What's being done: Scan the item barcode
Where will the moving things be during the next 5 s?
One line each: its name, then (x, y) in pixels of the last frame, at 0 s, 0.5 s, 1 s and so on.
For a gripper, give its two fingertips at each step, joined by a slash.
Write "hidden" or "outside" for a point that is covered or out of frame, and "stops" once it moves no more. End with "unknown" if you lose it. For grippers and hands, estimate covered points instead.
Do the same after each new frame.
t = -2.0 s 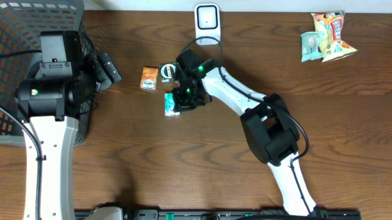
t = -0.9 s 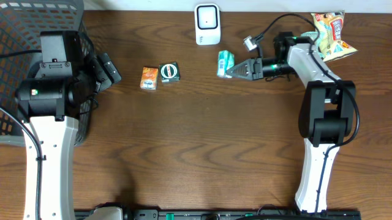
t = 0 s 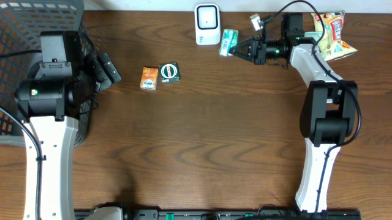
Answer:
teal tissue pack: (228, 43) (211, 45) (215, 45) (227, 43) (224, 46) (215, 50) (213, 56) (213, 57) hidden hidden hidden
robot's right gripper: (229, 50)/(229, 50) (211, 53)/(211, 53) (219, 51)/(219, 51) (227, 52)/(227, 52) (224, 54)/(224, 54) (216, 58)/(216, 58) (215, 63)/(215, 63) (216, 64)/(216, 64) (239, 39)/(239, 39) (221, 18)/(221, 18) (217, 18)/(217, 18)

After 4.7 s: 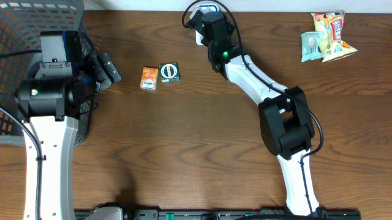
teal tissue pack: hidden hidden hidden hidden (314, 62) (308, 68) (306, 71) stops
robot's right gripper: (217, 20)/(217, 20) (222, 20)/(222, 20) (239, 16)/(239, 16) (339, 33)/(345, 32) (306, 37)/(334, 32) (221, 36)/(239, 29) (157, 53)/(174, 44) (146, 68)/(163, 65) (143, 74)/(157, 75) (147, 78)/(162, 79) (157, 72)/(172, 73)

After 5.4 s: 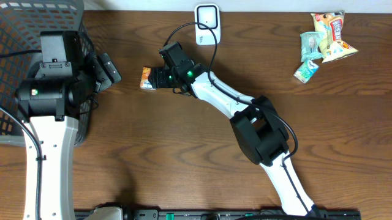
orange tissue pack: (149, 78) (149, 79) (156, 77) (185, 66) (206, 54) (219, 55) (233, 56) (231, 56) stops
robot's right gripper: (150, 78)/(165, 78) (146, 77)/(161, 77) (155, 80)/(155, 80) (190, 69)/(190, 69) (214, 52)/(214, 52) (234, 44)/(234, 44) (238, 58)/(238, 58) (238, 59)/(238, 59) (233, 57)/(233, 57) stops

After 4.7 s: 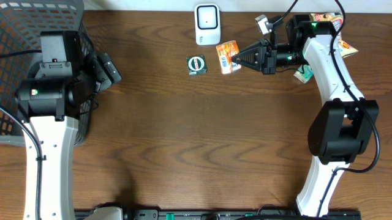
orange tissue pack: (228, 57) (228, 57) (228, 57) (210, 48) (225, 50) hidden hidden (209, 15) hidden (323, 53) (323, 53)
robot's right gripper: (233, 58)/(233, 58) (233, 58)/(233, 58) (232, 57)/(232, 57) (219, 52)/(219, 52) (225, 50)/(225, 50) (234, 25)/(234, 25) (218, 6)/(218, 6) (211, 16)/(211, 16) (247, 13)/(247, 13) (319, 45)/(327, 43) (301, 45)/(326, 42)

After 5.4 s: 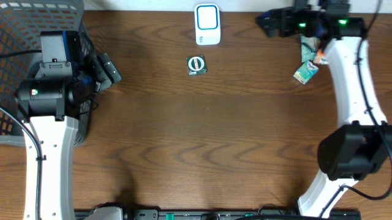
dark green box with white ring: (196, 65) (196, 65) hidden hidden (203, 64) (203, 64) (206, 69) (211, 74) stops
robot's right gripper: (250, 21)/(272, 15) (188, 55)/(212, 46) (188, 69)/(209, 64) (208, 79)/(226, 75) (196, 46)/(218, 46) (190, 53)/(211, 55) (203, 66)/(222, 68) (216, 74)/(236, 75) (201, 66)/(227, 72) (203, 71)/(227, 78) (203, 71)/(225, 79)

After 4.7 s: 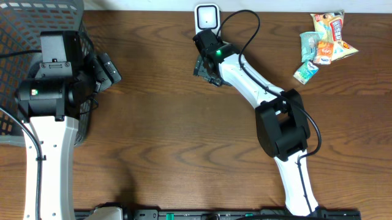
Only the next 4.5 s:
dark green box with white ring: (213, 75) (214, 75) (212, 76) (210, 76) (207, 76) (204, 72) (208, 68) (208, 68) (208, 69) (219, 75)
robot's right gripper: (202, 70)/(225, 77) (204, 72)/(225, 80) (208, 75)/(221, 80) (209, 79)/(221, 87) (203, 71)/(210, 82) (201, 62)/(205, 77) (206, 59)/(208, 74) (206, 60)/(209, 74) (205, 61)/(209, 74) (213, 72)/(224, 79)

